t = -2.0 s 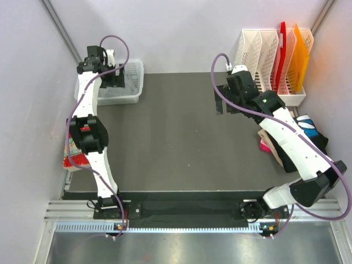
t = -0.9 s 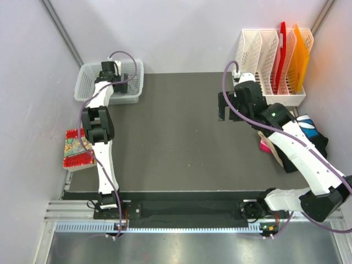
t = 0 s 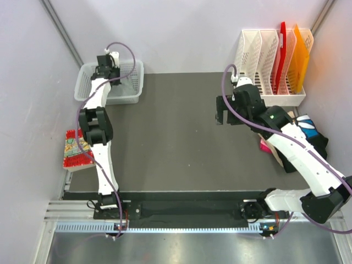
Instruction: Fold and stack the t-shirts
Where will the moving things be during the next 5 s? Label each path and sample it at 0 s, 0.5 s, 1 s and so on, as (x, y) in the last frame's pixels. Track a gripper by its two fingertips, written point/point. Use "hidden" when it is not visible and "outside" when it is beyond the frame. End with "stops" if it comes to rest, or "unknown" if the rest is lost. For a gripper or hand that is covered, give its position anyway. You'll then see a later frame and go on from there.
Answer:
grey t-shirt: (118, 86) (132, 86) (167, 117) (172, 132) (165, 136) (164, 137) (164, 137) (164, 137) (164, 137) (164, 137) (167, 137)
robot's left gripper: (117, 81)/(117, 81) (123, 37)/(123, 37) (171, 85)/(171, 85) (161, 120)/(161, 120) (138, 116)/(138, 116) (130, 125)/(135, 127) (144, 99)/(150, 102) (168, 114)/(173, 117) (172, 118)/(178, 122) (168, 123)/(173, 127) (167, 119)/(167, 119)
robot's right gripper: (217, 116)/(238, 114) (217, 116)/(237, 114) (221, 114)/(242, 112) (218, 124)/(238, 121) (206, 142)/(224, 137) (197, 145)/(211, 141) (193, 141)/(199, 141) (193, 147)/(201, 147) (194, 149)/(200, 149) (193, 148)/(197, 148) (194, 147)/(194, 147)

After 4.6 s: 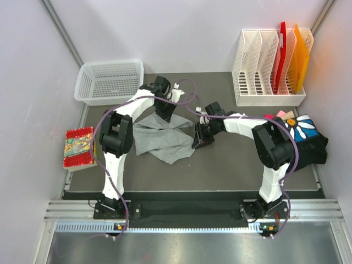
grey t-shirt: (164, 137) (168, 136) (171, 136) (172, 137) (172, 137) (175, 127) (177, 99) (136, 77) (148, 93) (205, 93) (174, 112)
robot's left gripper: (169, 122)/(170, 122) (165, 116)/(165, 116) (157, 100)/(162, 103) (179, 114)/(187, 121) (178, 118)/(186, 126) (179, 115)/(179, 115) (152, 58)/(152, 58) (129, 48)/(129, 48) (146, 73)/(146, 73) (212, 57)/(212, 57) (143, 77)/(143, 77)
robot's right gripper: (193, 147)/(196, 147) (197, 145)/(197, 145) (208, 135)/(208, 135) (210, 145)/(210, 145) (210, 145)/(210, 145) (209, 143)/(209, 143) (226, 95)/(226, 95) (236, 86)/(236, 86) (217, 113)/(217, 113) (222, 113)/(222, 113) (228, 112)/(228, 112)

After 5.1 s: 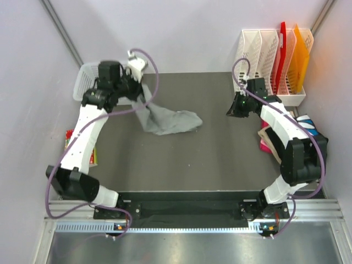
grey t-shirt: (163, 117) (158, 124) (157, 127) (157, 128) (159, 129) (166, 137) (172, 145) (172, 145) (172, 145) (172, 145) (172, 149)
robot's left gripper: (144, 90)/(144, 90) (146, 129)/(146, 129) (141, 141)/(141, 141) (137, 145)/(137, 145) (137, 146)/(137, 146) (134, 147)/(134, 147) (133, 148)/(133, 148) (132, 148)/(132, 148) (133, 149)/(133, 149) (133, 149)/(133, 149) (129, 150)/(129, 150)
robot's right gripper: (228, 114)/(228, 114) (211, 121)/(215, 123) (193, 111)/(196, 114) (188, 110)/(191, 113) (187, 114)/(187, 114) (212, 132)/(212, 132) (221, 139)/(227, 141) (213, 134)/(218, 136) (211, 140)/(216, 142) (210, 139)/(210, 139) (215, 152)/(215, 152)

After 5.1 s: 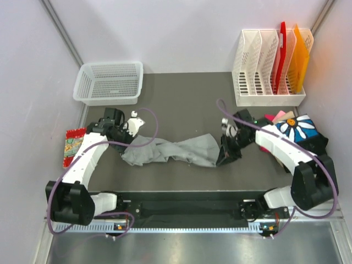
grey t-shirt: (172, 151) (172, 157) (172, 157) (172, 157) (169, 158) (169, 156) (171, 155) (172, 155) (172, 156) (167, 121) (179, 101)
robot's left gripper: (126, 151)/(126, 151) (124, 152)/(124, 152) (125, 153)/(125, 153) (114, 145)/(127, 155) (115, 123)/(129, 132) (136, 137)/(146, 150) (141, 155)/(149, 167) (145, 161)/(153, 171) (148, 161)/(149, 162) (118, 95)/(118, 95) (99, 79)/(99, 79)
robot's right gripper: (217, 165)/(218, 165) (218, 134)/(223, 136) (212, 138)/(217, 140) (209, 140)/(212, 141) (205, 143)/(205, 143) (206, 138)/(206, 138) (211, 133)/(211, 133) (211, 134)/(211, 134) (211, 135)/(211, 135) (212, 104)/(212, 104) (238, 73)/(238, 73)

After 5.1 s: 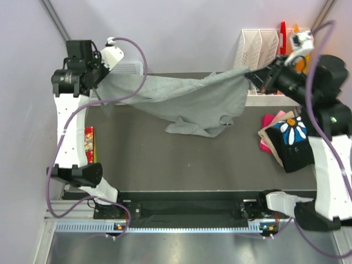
grey t-shirt: (181, 100) (183, 113) (188, 131) (191, 144) (189, 142) (189, 142) (189, 142) (189, 142) (189, 142) (183, 95) (201, 58)
robot's left gripper: (94, 75)/(94, 75) (91, 81)/(91, 81) (118, 138)/(118, 138) (122, 121)/(122, 121) (113, 107)/(123, 117) (118, 137)/(124, 143) (121, 135)/(126, 141) (124, 138)/(126, 140) (125, 134)/(125, 134) (91, 47)/(91, 47) (34, 7)/(35, 7)
robot's right gripper: (247, 72)/(247, 72) (276, 59)/(276, 59) (234, 103)/(234, 103) (230, 94)/(230, 94) (227, 99)/(227, 99) (226, 100)/(226, 100) (224, 101)/(224, 101) (224, 101)/(224, 101) (224, 102)/(224, 102) (248, 56)/(248, 56) outside

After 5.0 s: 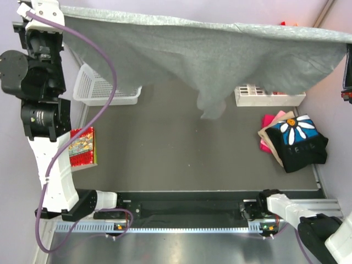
grey t-shirt: (203, 56) (201, 112) (189, 152) (183, 137) (183, 137) (183, 144) (183, 149) (183, 152) stops
robot's left gripper: (33, 6)/(33, 6) (66, 44)/(66, 44) (109, 115)/(109, 115) (105, 94)/(106, 94) (106, 104)/(107, 104) (110, 107)/(110, 107) (110, 131)/(110, 131) (109, 137)/(109, 137) (105, 115)/(109, 119) (136, 120)/(138, 122) (138, 122)/(139, 124)
robot's right gripper: outside (324, 43)/(324, 43) (249, 94)/(249, 94) (243, 92)/(243, 92) (242, 92)/(242, 92) (244, 105)/(244, 105) (244, 121)/(244, 121) (230, 144)/(235, 145) (227, 128)/(234, 129) (208, 127)/(213, 128) (203, 126)/(207, 127)

